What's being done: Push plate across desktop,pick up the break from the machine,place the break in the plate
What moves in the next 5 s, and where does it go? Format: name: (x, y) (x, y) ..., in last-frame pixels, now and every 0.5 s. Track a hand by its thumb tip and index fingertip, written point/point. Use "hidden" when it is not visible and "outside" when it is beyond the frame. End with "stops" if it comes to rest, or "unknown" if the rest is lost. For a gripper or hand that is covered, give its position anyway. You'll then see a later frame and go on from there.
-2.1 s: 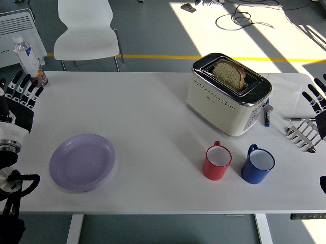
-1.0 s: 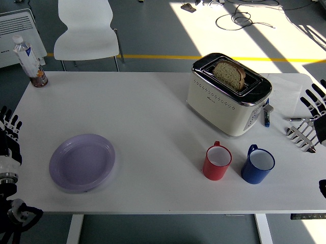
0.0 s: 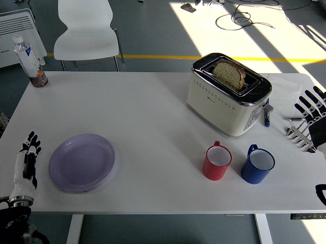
purple plate: (82, 163) (82, 163) (82, 163) (82, 163) (87, 163) (93, 163) (103, 165) (112, 168) (123, 171) (133, 174) (137, 175)
left robot hand: (25, 144)/(33, 132) (33, 144)/(41, 133) (40, 146)/(49, 135) (40, 147)/(48, 136) (43, 148)/(52, 136) (50, 148)/(59, 137) (57, 149)/(66, 137) (66, 150)/(75, 140) (75, 150)/(86, 140) (86, 144)/(95, 138) (94, 142)/(104, 137)
right robot hand: (325, 93)/(314, 87) (325, 93)/(315, 87) (325, 91)/(315, 86) (325, 91)/(314, 85) (324, 91)/(313, 86) (324, 91)/(312, 85) (322, 90)/(312, 84) (322, 90)/(311, 84) (321, 90)/(310, 84) stops

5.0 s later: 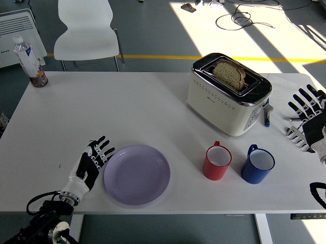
purple plate: (137, 175) (142, 178) (147, 180) stops
left robot hand: (94, 142)/(104, 137) (101, 141)/(112, 136) (107, 139)/(119, 135) (108, 135)/(120, 132) (84, 117)/(96, 112) (37, 94)/(51, 87) (8, 93)/(22, 85) (7, 94)/(21, 86) (9, 93)/(24, 85) (12, 92)/(27, 84) (17, 95)/(32, 88)
right robot hand: (319, 90)/(308, 85) (318, 91)/(306, 85) (318, 91)/(306, 85) (317, 90)/(305, 85) (314, 82)/(303, 77) (298, 54)/(293, 47) (255, 48)/(265, 23) (233, 58)/(240, 37) (224, 67)/(230, 48) (219, 72)/(226, 55) (221, 77)/(229, 59)

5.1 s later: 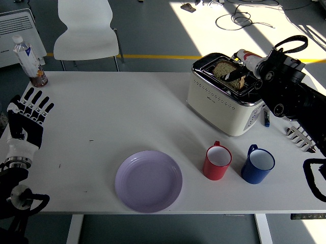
slice of bread: (228, 81) (228, 81) (226, 78) (227, 52) (209, 47) (185, 47) (171, 110) (159, 144) (155, 162) (152, 166) (155, 167)
left robot hand: (18, 96)/(33, 88) (20, 99)/(35, 92) (20, 100)/(35, 93) (18, 99)/(33, 92) (14, 97)/(28, 90) (8, 95)/(23, 87) (7, 98)/(21, 90) (6, 95)/(21, 87) (8, 96)/(22, 88) (8, 97)/(23, 90) (10, 100)/(25, 93)
right robot hand: (221, 78)/(230, 60) (224, 77)/(232, 62) (224, 72)/(229, 58) (226, 43)/(230, 27) (208, 35)/(212, 17) (185, 35)/(190, 14) (168, 98)/(171, 80) (155, 131)/(158, 113) (150, 149)/(153, 132) (148, 153)/(150, 137) (153, 156)/(154, 138)

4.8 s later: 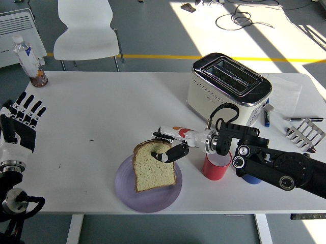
left robot hand: (10, 100)/(25, 93) (10, 101)/(25, 93) (9, 100)/(24, 92) (7, 99)/(22, 90) (4, 95)/(19, 87) (1, 91)/(16, 83) (1, 89)/(16, 81) (6, 93)/(21, 84) (11, 99)/(26, 91) (11, 100)/(25, 92) (8, 96)/(22, 87)
right robot hand: (151, 154)/(153, 137) (155, 158)/(156, 140) (158, 150)/(151, 137) (159, 136)/(149, 121) (157, 103)/(148, 84) (221, 40)/(214, 26) (291, 6)/(281, 0) (312, 9)/(300, 1) (314, 18)/(301, 7) (314, 32)/(302, 22) (323, 48)/(311, 41)

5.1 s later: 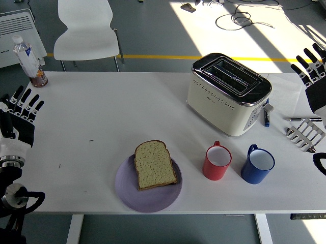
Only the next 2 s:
left robot hand: (7, 95)/(22, 86) (5, 91)/(20, 83) (5, 91)/(20, 83) (5, 88)/(20, 80) (4, 87)/(19, 79)
right robot hand: (325, 51)/(313, 44) (325, 72)/(322, 66) (325, 70)/(324, 63) stops

